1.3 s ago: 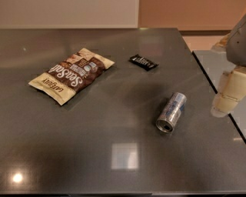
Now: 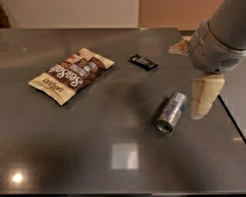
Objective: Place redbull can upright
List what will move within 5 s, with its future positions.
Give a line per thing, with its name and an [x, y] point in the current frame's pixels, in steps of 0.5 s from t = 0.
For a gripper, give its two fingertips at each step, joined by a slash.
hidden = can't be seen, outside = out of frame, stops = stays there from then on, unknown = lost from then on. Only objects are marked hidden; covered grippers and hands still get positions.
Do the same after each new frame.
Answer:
blue and silver Red Bull can: [171, 113] [171, 113] [171, 113] [171, 113] [170, 112] [167, 109] [166, 104] [165, 94] [162, 87] [156, 89] [150, 88]
robot gripper: [169, 52]/[195, 117] [154, 67]/[192, 124] [139, 83]/[189, 131] [136, 93]/[192, 130] [142, 105]/[185, 128] [150, 113]/[175, 124] [152, 109]/[172, 117] [149, 92]/[166, 104] [146, 82]/[160, 95] [145, 77]/[153, 95] [143, 73]/[146, 92]

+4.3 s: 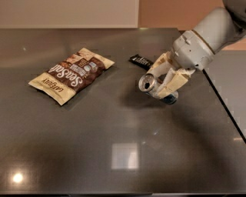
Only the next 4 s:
blue and silver Red Bull can: [158, 89] [152, 89] [148, 91] [146, 94] [144, 97] [145, 99] [145, 101] [146, 102] [146, 104]
robot gripper: [145, 79]/[156, 96] [144, 75]/[149, 93] [143, 75]/[146, 93] [142, 77]/[145, 95] [142, 80]/[143, 96] [143, 82]/[144, 99] [144, 84]/[144, 102] [143, 83]/[147, 106] [141, 76]/[153, 116]

